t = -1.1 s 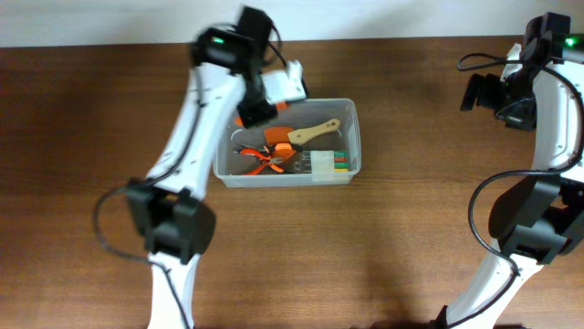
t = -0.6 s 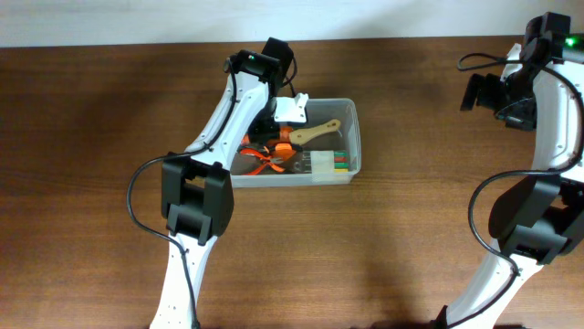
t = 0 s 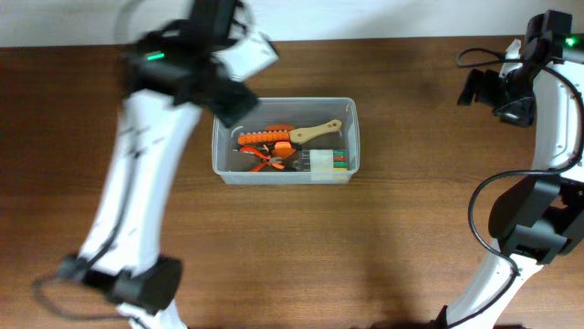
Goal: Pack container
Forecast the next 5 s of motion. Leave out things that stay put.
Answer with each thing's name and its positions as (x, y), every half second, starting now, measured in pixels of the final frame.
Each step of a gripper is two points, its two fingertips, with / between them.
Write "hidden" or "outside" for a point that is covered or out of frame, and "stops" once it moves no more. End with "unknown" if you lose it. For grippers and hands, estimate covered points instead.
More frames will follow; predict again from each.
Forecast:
robot's left gripper: (209, 62)/(243, 103) (27, 110)/(89, 107) outside/(61, 106) outside/(61, 106) outside/(61, 106) outside/(61, 105) outside/(61, 105) outside/(61, 105) outside/(62, 105) (57, 133)/(129, 136) (117, 183)/(177, 189)
robot's right gripper: (459, 102)/(498, 118) (444, 84)/(482, 90) (525, 131)/outside (531, 204)/outside (513, 192)/outside (421, 215)/(475, 208) (402, 230)/(447, 227) stops

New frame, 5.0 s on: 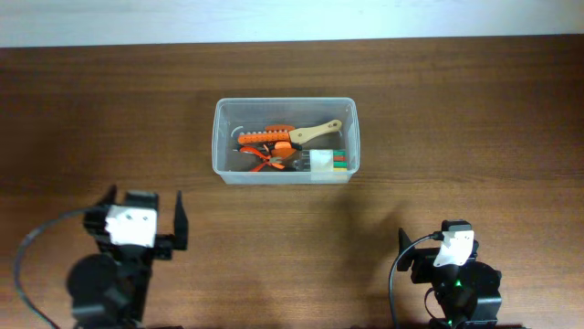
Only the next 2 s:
robot's left gripper: (121, 186)/(180, 193) (152, 212)/(202, 221) stops

